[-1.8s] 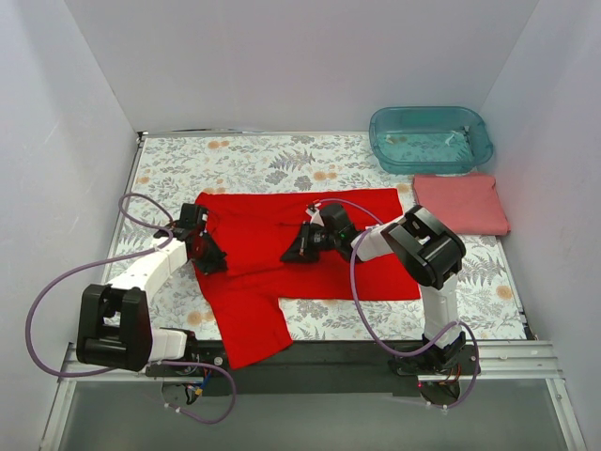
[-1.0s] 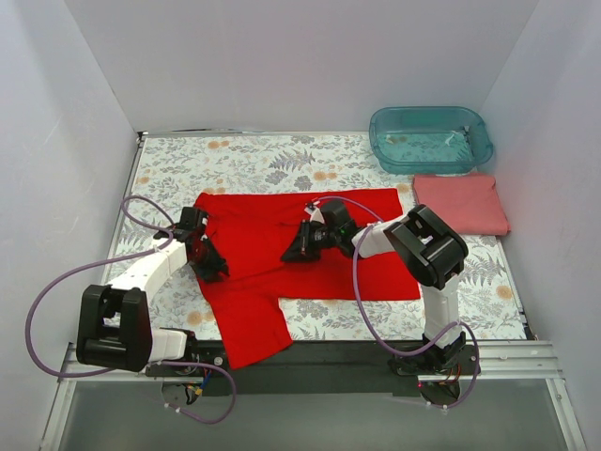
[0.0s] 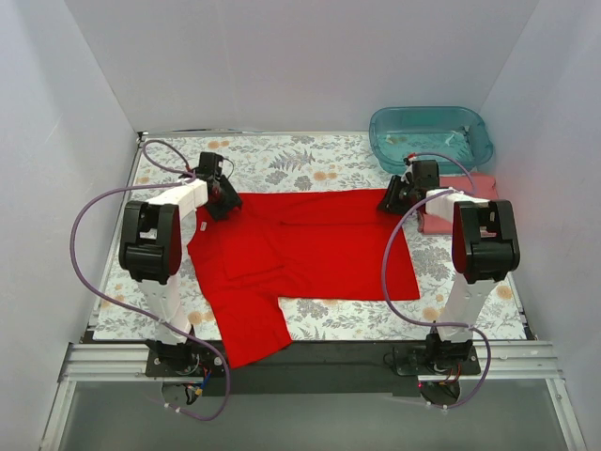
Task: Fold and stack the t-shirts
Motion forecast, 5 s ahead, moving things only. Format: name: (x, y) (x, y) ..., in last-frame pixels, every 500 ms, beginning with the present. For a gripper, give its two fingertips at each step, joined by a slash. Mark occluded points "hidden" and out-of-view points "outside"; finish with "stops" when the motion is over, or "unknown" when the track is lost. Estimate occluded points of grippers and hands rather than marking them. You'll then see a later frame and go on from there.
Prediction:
red t-shirt: (292, 257) (294, 243) (294, 241) (294, 241) (294, 241) (294, 241) (294, 241) (294, 240) (293, 236) (293, 228) (295, 221)
robot's left gripper: (227, 217)/(239, 209) (231, 203)/(244, 193) (206, 220)/(225, 205) (203, 278)/(217, 267) (206, 282)/(216, 273) (210, 277)/(211, 276) (208, 277)/(210, 276) (208, 277)/(210, 276) (208, 269)/(210, 268) (208, 244)/(210, 242) (208, 227)/(210, 225)
robot's right gripper: (378, 207)/(384, 209) (382, 192)/(389, 195) (375, 206)/(385, 208) (372, 254)/(384, 254) (376, 260)/(389, 259) (396, 260)/(412, 262) (411, 271)/(422, 274) (415, 277)/(420, 278) (419, 275)/(419, 275) (418, 243)/(418, 243) (415, 228)/(415, 228)

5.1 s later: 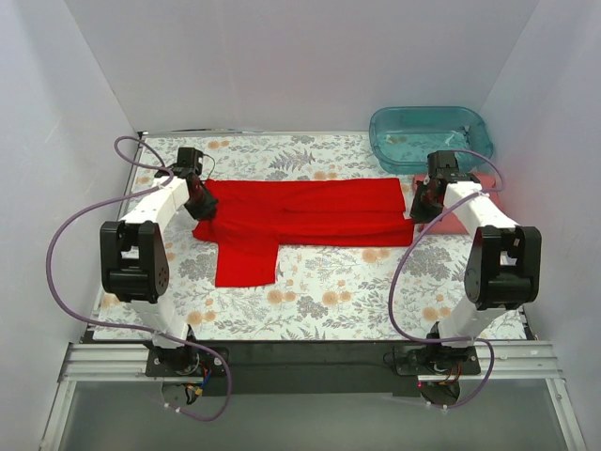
red t-shirt: (295, 220) (295, 219) (295, 219) (295, 219) (295, 219) (295, 218) (299, 216) (305, 212) stops
robot's left gripper: (210, 219)/(212, 217) (212, 220)/(214, 219) (204, 221)/(217, 211) (192, 231)/(210, 217) (220, 274)/(241, 263) (234, 280)/(240, 278) (244, 232)/(245, 231) (245, 176)/(246, 175) (235, 177)/(247, 172) (203, 213)/(220, 202) (193, 244)/(207, 231)
robot's right gripper: (415, 222)/(415, 222) (414, 223)/(414, 223) (406, 219)/(418, 223) (402, 209)/(414, 212) (374, 244)/(389, 245) (370, 246)/(385, 246) (369, 248)/(382, 248) (353, 234)/(361, 233) (351, 226)/(359, 224) (369, 228)/(378, 228) (392, 238)/(401, 241)

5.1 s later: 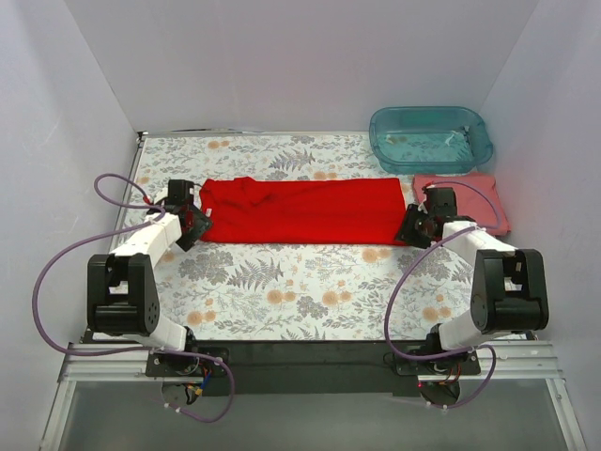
red t-shirt: (304, 212) (304, 212) (304, 212) (302, 214) (302, 228) (305, 236) (308, 241) stops
robot's left gripper: (193, 243)/(205, 230) (192, 243)/(202, 232) (194, 241)/(200, 233) (194, 241)/(196, 239) (188, 252)/(189, 250) (194, 282)/(195, 280) (179, 272)/(188, 255) (194, 285)/(200, 271) (196, 291)/(203, 278) (200, 289)/(204, 282) (195, 287)/(196, 285)
robot's right gripper: (395, 238)/(405, 241) (408, 241)/(419, 249) (402, 233)/(411, 242) (405, 238)/(405, 239) (408, 240)/(408, 240) (422, 254)/(422, 255) (416, 249)/(422, 253) (361, 246)/(366, 248) (357, 252)/(362, 253) stops

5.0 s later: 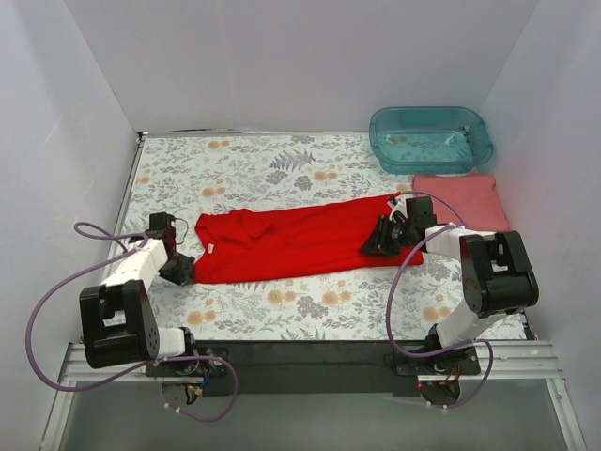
robot's left gripper: (190, 283)/(191, 281) (188, 288)/(189, 286) (177, 274)/(187, 259) (226, 230)/(234, 221) (235, 225)/(240, 220) (237, 224)/(241, 220) (238, 223)/(239, 221) (238, 222)/(239, 221) (236, 222)/(238, 221) (231, 215)/(233, 214) (229, 217)/(230, 216)
robot's right gripper: (361, 250)/(365, 252) (364, 251)/(369, 252) (367, 251)/(373, 251) (305, 226)/(309, 225) (283, 233)/(287, 234) (270, 235)/(274, 237) (263, 235)/(267, 238) (261, 237)/(265, 240) (263, 240)/(263, 240) (268, 234)/(268, 234) (273, 239)/(273, 239)

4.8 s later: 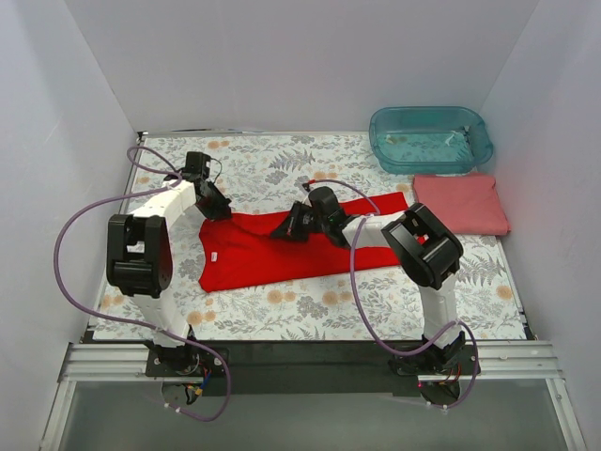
red t-shirt: (307, 242) (307, 242) (307, 242) (307, 242) (307, 242) (307, 242) (308, 241) (307, 231) (307, 225) (313, 242) (314, 247)
robot's left gripper: (230, 217)/(231, 216) (229, 220)/(230, 219) (228, 244)/(229, 243) (228, 264)/(230, 263) (220, 260)/(229, 251) (231, 250)/(234, 247) (231, 254)/(233, 252) (228, 210)/(243, 201) (243, 212)/(258, 202) (242, 215)/(258, 209) (270, 181)/(290, 178)
robot's right gripper: (271, 234)/(271, 234) (274, 243)/(274, 243) (285, 251)/(285, 251) (288, 258)/(288, 258) (291, 252)/(293, 253) (267, 219)/(269, 220) (294, 237)/(295, 238) (331, 223)/(336, 223) (356, 242)/(365, 239) (330, 273)/(338, 269) (298, 295)/(305, 289)

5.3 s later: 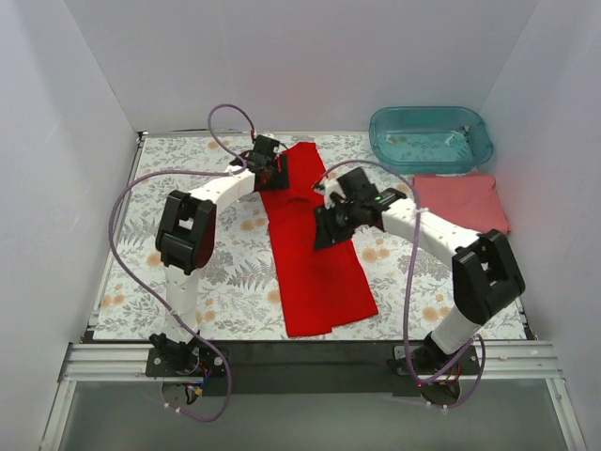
red t-shirt: (313, 244) (312, 244) (312, 244) (312, 237) (314, 224) stops
robot's left gripper: (261, 188)/(283, 185) (235, 177)/(259, 170) (234, 247)/(256, 238) (236, 249)/(258, 240) (239, 253)/(262, 244) (248, 271)/(271, 262) (263, 299)/(283, 292) (266, 303)/(284, 297) (271, 305)/(284, 301) (279, 302)/(286, 300) (277, 313)/(279, 313)
robot's right gripper: (313, 250)/(321, 246) (307, 205)/(309, 205) (288, 196)/(291, 197) (287, 195)/(290, 196) (298, 173)/(303, 176) (324, 191)/(334, 192) (366, 285)/(376, 285) (362, 290)/(368, 290) (363, 291)/(363, 291) (363, 291)/(363, 291) (364, 302)/(364, 302)

